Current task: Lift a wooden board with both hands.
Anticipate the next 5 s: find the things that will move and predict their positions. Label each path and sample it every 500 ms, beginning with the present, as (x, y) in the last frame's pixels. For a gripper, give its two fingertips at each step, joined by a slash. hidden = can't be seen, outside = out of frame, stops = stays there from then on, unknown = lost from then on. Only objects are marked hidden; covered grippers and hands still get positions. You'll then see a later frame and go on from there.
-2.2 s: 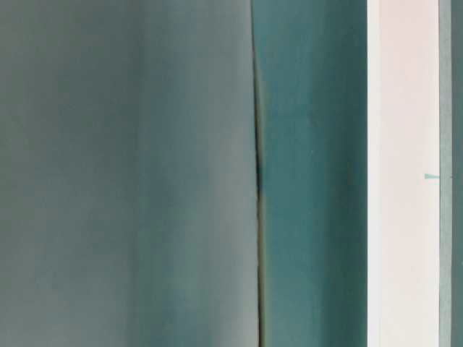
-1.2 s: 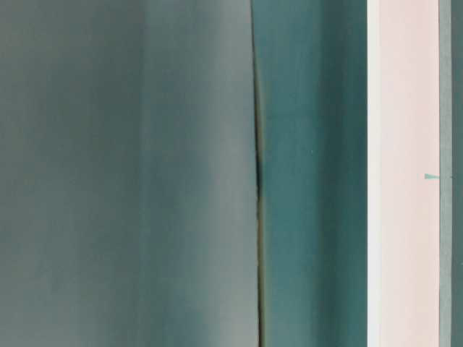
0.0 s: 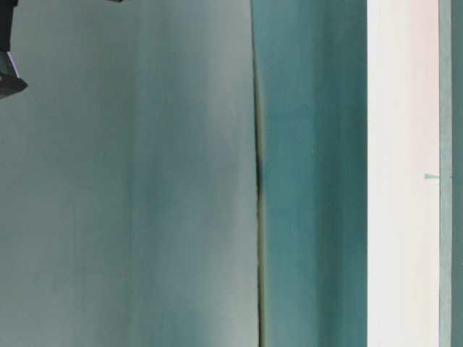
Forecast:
white wooden board: (404, 173) (404, 173) (404, 173) (404, 173) (404, 173) (404, 173) (404, 173) (398, 173) (350, 174) (255, 176) (192, 174)

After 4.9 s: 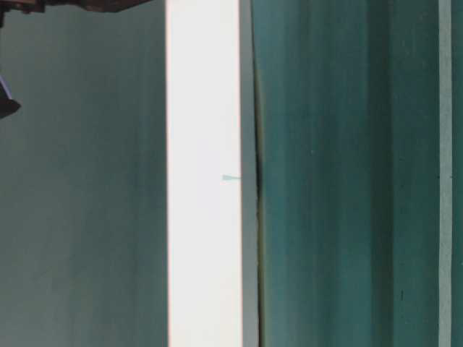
white wooden board: (204, 174) (137, 175) (55, 176) (11, 176) hidden hidden (1, 217) (94, 183) (203, 180) (301, 181) (356, 176)
right gripper: outside outside outside outside outside outside outside outside outside (294, 4)/(292, 0) (340, 4)/(339, 0)

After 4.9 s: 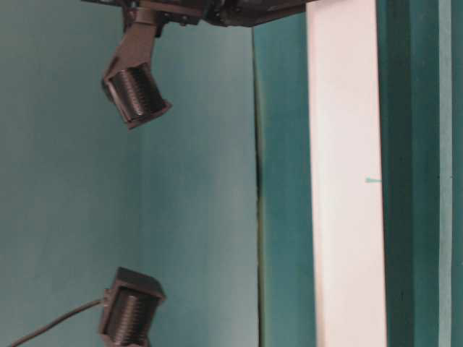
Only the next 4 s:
white wooden board: (347, 177) (381, 172) (394, 176) (399, 174) stops
right gripper: (340, 4)/(339, 0) outside outside outside outside outside outside outside (260, 9)/(260, 1)

